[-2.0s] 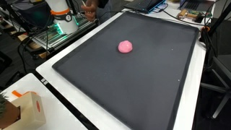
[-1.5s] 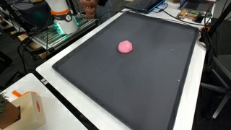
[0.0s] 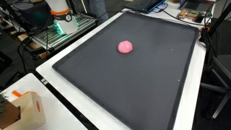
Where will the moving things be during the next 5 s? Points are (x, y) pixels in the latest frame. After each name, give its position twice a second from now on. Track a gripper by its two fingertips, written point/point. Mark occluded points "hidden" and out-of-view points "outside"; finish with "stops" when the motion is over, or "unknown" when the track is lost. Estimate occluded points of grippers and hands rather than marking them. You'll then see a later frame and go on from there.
thin wooden stick: (84, 6) (84, 6) (84, 6) (84, 6) (88, 6) (96, 15) (106, 27) (110, 38) (109, 44) (109, 49) (111, 51)
gripper: outside outside outside outside outside (92, 9)/(94, 8) (102, 24)/(104, 22) (106, 37)/(107, 35) (104, 44)/(105, 42) (104, 50)/(104, 48) (105, 54)/(106, 52)

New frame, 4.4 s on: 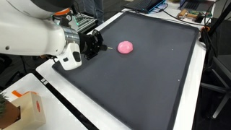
thin wooden stick: (109, 48) (111, 51) (113, 53) (116, 55) (122, 51) (124, 42) (125, 35) (125, 31) (127, 29) (129, 25) (131, 22)
gripper: (103, 48)/(104, 46) (105, 53)/(106, 51) (107, 55)/(108, 53) (112, 56)/(113, 54) (118, 51)/(119, 49) (122, 41)/(123, 39) (124, 31)/(125, 29) (124, 28)/(125, 26) (124, 28)/(125, 26) (130, 19)/(130, 18) (133, 16)/(134, 16)

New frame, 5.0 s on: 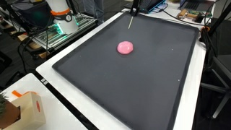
thin wooden stick: (131, 22) (134, 25) (135, 28) (135, 31) (134, 33) (135, 33) (135, 33) (136, 31) (135, 27) (133, 22) (132, 18)
gripper: (133, 16)/(134, 16) (136, 21)/(136, 21) (137, 24)/(138, 25) (137, 27)/(138, 28) (137, 29)/(137, 29) (138, 29)/(138, 30) (138, 29)/(139, 30) (139, 27)/(140, 27) (138, 22)/(138, 22) (137, 16)/(138, 16) (134, 11)/(135, 11)

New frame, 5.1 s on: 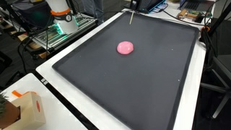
thin wooden stick: (132, 17) (131, 15) (131, 15) (131, 21) (129, 29) (127, 35) (126, 38) (126, 40) (126, 41) stops
gripper: (133, 10)/(134, 10) (132, 8)/(133, 8) (132, 8)/(132, 8) (132, 15)/(133, 14) (129, 25)/(130, 24) (127, 31)/(128, 30) (126, 35)/(127, 34) (126, 38)/(127, 37) (125, 40)/(126, 38) stops

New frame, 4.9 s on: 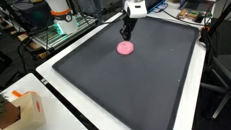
thin wooden stick: (126, 42) (126, 42) (128, 39) (131, 30) (128, 23) (126, 16) (124, 14) (124, 14) (124, 20) (124, 25) (124, 31)
gripper: (126, 40)/(127, 39) (126, 40)/(127, 39) (128, 36)/(129, 35) (131, 25)/(132, 24) (129, 16)/(131, 15) (126, 11)/(127, 10) (124, 8)/(125, 8) (124, 8)/(125, 8) (124, 9)/(125, 8) (122, 17)/(124, 16) (122, 30)/(123, 28)

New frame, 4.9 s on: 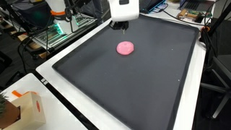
thin wooden stick: (124, 31) hidden hidden hidden hidden hidden hidden hidden hidden hidden (136, 37)
gripper: (122, 29)/(123, 27) (120, 38)/(122, 36) (117, 46)/(118, 44) (114, 51)/(115, 49) (114, 54)/(115, 52) (115, 54)/(116, 52) (118, 53)/(119, 51) (123, 50)/(125, 47) (128, 43)/(129, 40) (130, 36)/(131, 34) (136, 34)/(137, 32)

